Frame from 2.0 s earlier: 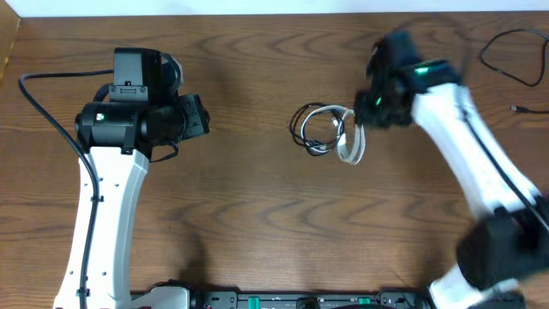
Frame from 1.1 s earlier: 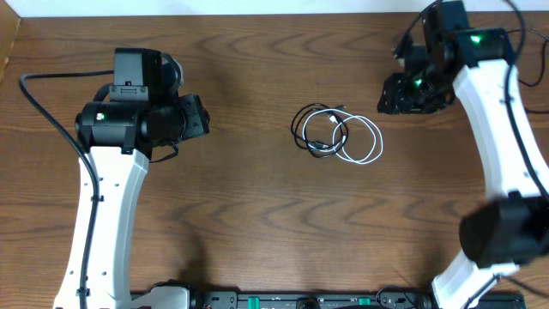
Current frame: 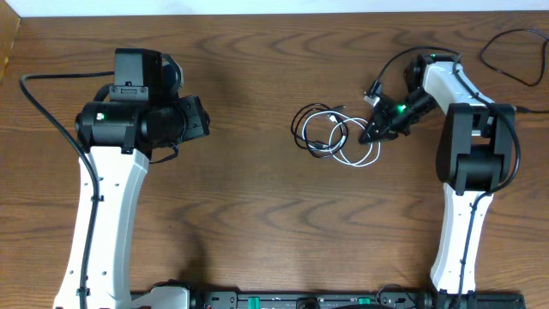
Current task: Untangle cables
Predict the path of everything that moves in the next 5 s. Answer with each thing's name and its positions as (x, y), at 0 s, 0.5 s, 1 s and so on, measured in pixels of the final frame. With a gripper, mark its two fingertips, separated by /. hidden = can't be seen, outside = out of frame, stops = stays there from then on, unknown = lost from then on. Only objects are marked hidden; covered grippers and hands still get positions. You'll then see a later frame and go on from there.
white cable: (343, 138) (377, 100) (363, 77) (432, 58) (507, 125) (540, 170) stops
coiled black cable: (320, 130) (407, 111) (385, 134) (377, 138) (376, 138) (376, 138) (376, 138) (376, 138) (376, 138) (375, 139) (372, 142)
robot's right gripper: (362, 142)/(362, 142) (369, 59)/(369, 59) (357, 10)/(357, 10) outside outside outside outside outside (424, 96)/(449, 104) (399, 138)/(408, 140) (396, 142)/(402, 144)

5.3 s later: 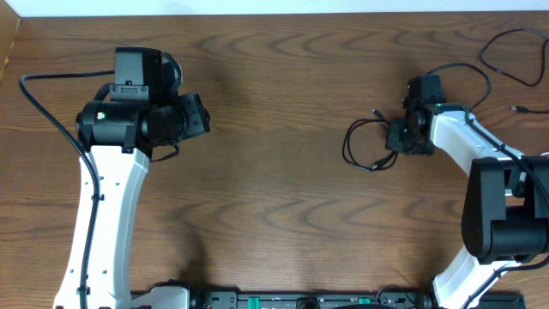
coiled black cable: (371, 143) (377, 144) (380, 142) (380, 142) (380, 142) (382, 146) (375, 141) (355, 129) stops
robot's right gripper: (398, 145)/(398, 145) (440, 53)/(440, 53) (394, 113)/(412, 114) (356, 164)/(374, 153) (354, 172)/(369, 162) (366, 166)/(366, 166) (412, 68)/(412, 68) (446, 69)/(455, 72) (375, 116)/(396, 119) (366, 118)/(384, 115) (372, 126)/(378, 125)

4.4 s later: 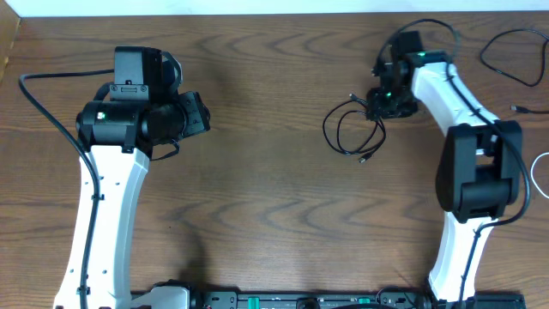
coiled black cable: (355, 129) (355, 131) (348, 131) (370, 117) (418, 98) (499, 108) hidden hidden hidden hidden hidden
robot's left gripper: (186, 120)/(207, 114) (186, 120)/(208, 114) (177, 123)/(217, 111) stops
robot's right gripper: (368, 116)/(386, 114) (367, 124)/(382, 121) (372, 128)/(372, 128) (392, 101)/(392, 101) (428, 79)/(428, 79) outside outside (545, 52)/outside (437, 96)/(481, 95) (443, 124)/(496, 112) (411, 144)/(461, 100)

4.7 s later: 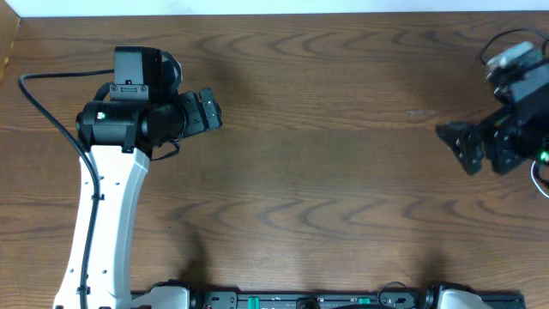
robot's left gripper: (176, 124)/(218, 110) (176, 123)/(218, 110) (176, 124)/(218, 110) (176, 124)/(218, 110) (176, 124)/(218, 110) (176, 124)/(218, 110) (161, 102)/(208, 93) (158, 143)/(207, 148) (167, 171)/(211, 174) (164, 175)/(208, 176) (164, 175)/(208, 176)
robot's right gripper: (437, 126)/(489, 93) (404, 159)/(458, 127) (394, 180)/(444, 159) (409, 172)/(460, 165) (415, 173)/(464, 171) stops

